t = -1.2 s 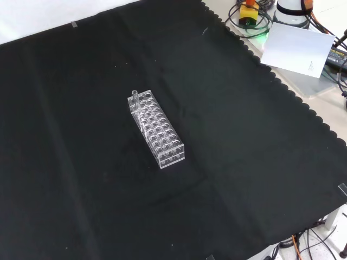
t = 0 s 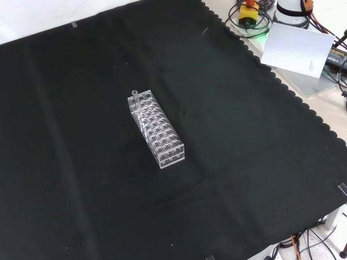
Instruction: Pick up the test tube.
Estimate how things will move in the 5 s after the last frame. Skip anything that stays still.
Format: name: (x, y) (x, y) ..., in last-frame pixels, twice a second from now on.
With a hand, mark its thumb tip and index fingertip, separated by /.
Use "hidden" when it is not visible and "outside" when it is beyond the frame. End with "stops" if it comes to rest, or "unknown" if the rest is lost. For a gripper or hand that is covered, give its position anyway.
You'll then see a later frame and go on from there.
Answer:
white robot hand: outside outside (175, 14)/(131, 9) (164, 34)/(125, 33) (152, 54)/(118, 57) (147, 69)/(115, 75) (145, 80)/(116, 88) (149, 86)/(123, 96) (151, 91)/(127, 100) (152, 95)/(131, 103) (148, 96)/(136, 100)

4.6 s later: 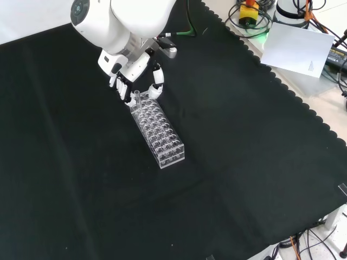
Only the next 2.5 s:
clear test tube: (140, 112) (143, 110) (141, 110) (139, 109) (137, 107) (134, 100)
white robot hand: (152, 96)/(132, 103) (146, 96)/(137, 99) (144, 96)/(135, 99) (142, 95)/(133, 98) (139, 95)/(130, 97) (137, 87)/(128, 90)

